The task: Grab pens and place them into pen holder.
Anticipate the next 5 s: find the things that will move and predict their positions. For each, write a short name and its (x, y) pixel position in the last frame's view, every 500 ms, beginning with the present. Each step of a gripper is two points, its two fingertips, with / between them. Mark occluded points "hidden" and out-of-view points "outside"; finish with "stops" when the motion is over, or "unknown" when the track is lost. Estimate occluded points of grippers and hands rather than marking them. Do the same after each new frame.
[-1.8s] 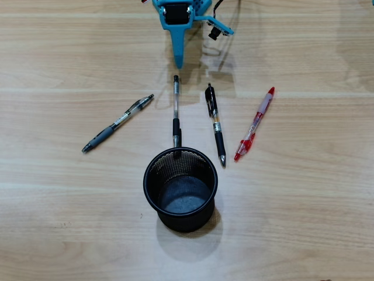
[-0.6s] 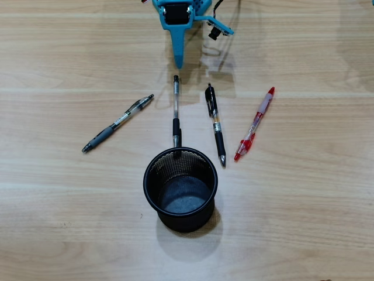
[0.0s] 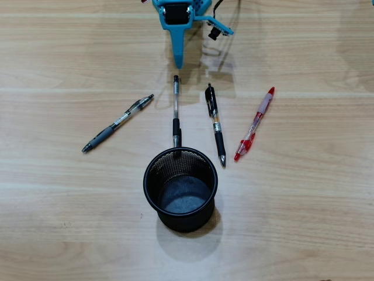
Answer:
blue robot gripper: (179, 68)/(179, 66) (182, 55)/(183, 53) (184, 45)/(186, 44) (180, 48)/(183, 49) (175, 56)/(180, 57) (160, 78)/(166, 80) (136, 99)/(140, 102) (123, 111)/(127, 113) (110, 109)/(123, 116) (107, 111)/(125, 119) (110, 117)/(129, 125)

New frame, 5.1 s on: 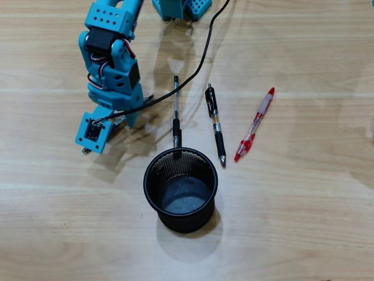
gray-grip clear pen: (117, 124) (116, 126) (106, 118) (112, 100) (157, 100) (186, 142) (179, 178) (175, 194) stops
blue robot gripper: (111, 118)/(130, 126) (113, 121)/(124, 127) (106, 114)/(114, 118) (111, 101)/(123, 104) (154, 112)/(169, 112) (183, 155)/(197, 154) (174, 185)/(187, 185) (162, 191)/(185, 189) (158, 138)/(169, 139) (168, 90)/(173, 91) (180, 80)/(185, 80)

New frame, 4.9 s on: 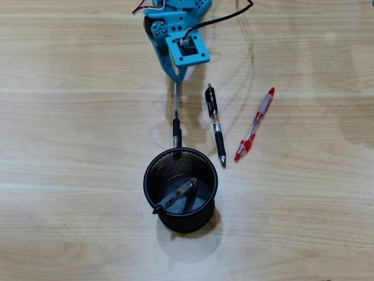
clear capped pen with black grip: (176, 117) (176, 117) (176, 117) (176, 117) (176, 117) (176, 117) (176, 117) (176, 117) (171, 107) (158, 85) (145, 62)
blue robot gripper: (176, 81)/(181, 81) (196, 77)/(201, 77) (199, 80)/(204, 80) (191, 86)/(197, 86) (171, 95)/(180, 94) (162, 101)/(181, 98) (170, 109)/(190, 105) (165, 115)/(183, 112) (160, 109)/(177, 107) (148, 89)/(163, 88) (135, 68)/(150, 69)

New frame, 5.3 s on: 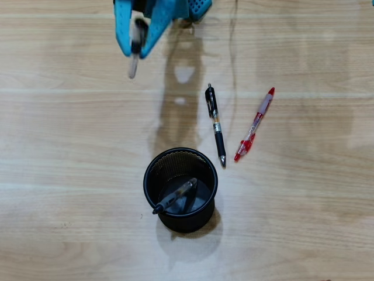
clear capped pen with black grip: (137, 48) (157, 25) (186, 80) (193, 162) (187, 185) (181, 204) stops
blue robot gripper: (128, 56)/(143, 57) (150, 30)/(164, 32) (176, 93)/(191, 94) (186, 169)/(199, 169) (181, 170)/(194, 170) (179, 157)/(189, 157) (176, 104)/(183, 105) (198, 91)/(202, 91) (209, 81)/(214, 82) (238, 90)/(243, 89) (250, 104)/(256, 103)

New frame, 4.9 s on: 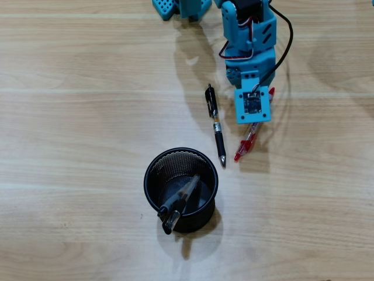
red pen: (255, 124) (255, 124) (255, 124) (258, 127) (252, 126) (253, 126) (248, 126) (234, 119) (209, 110) (187, 115) (177, 172)
blue robot gripper: (249, 102)/(254, 102) (256, 108)/(263, 107) (247, 112)/(267, 109) (246, 119)/(266, 117) (245, 120)/(259, 119) (249, 120)/(256, 120) (242, 123)/(252, 121) (225, 125)/(239, 122) (198, 125)/(213, 124) (176, 135)/(191, 135) (169, 177)/(185, 176)

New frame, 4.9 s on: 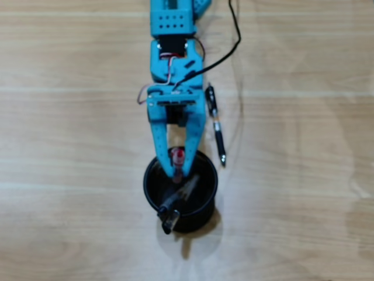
red pen: (178, 167) (172, 190) stops
black retractable pen with silver tip: (216, 125) (216, 125) (216, 125) (216, 125) (216, 125) (216, 125) (216, 125) (216, 125) (216, 125) (220, 124) (211, 115)
blue robot gripper: (171, 177)/(185, 176) (158, 179)/(185, 177) (152, 149)/(182, 147) (175, 120)/(192, 119) (200, 102)/(206, 102) (213, 101)/(219, 100) (216, 110)/(224, 107) (206, 117)/(226, 112) (205, 128)/(226, 122) (216, 126)/(224, 122) (206, 119)/(216, 116)

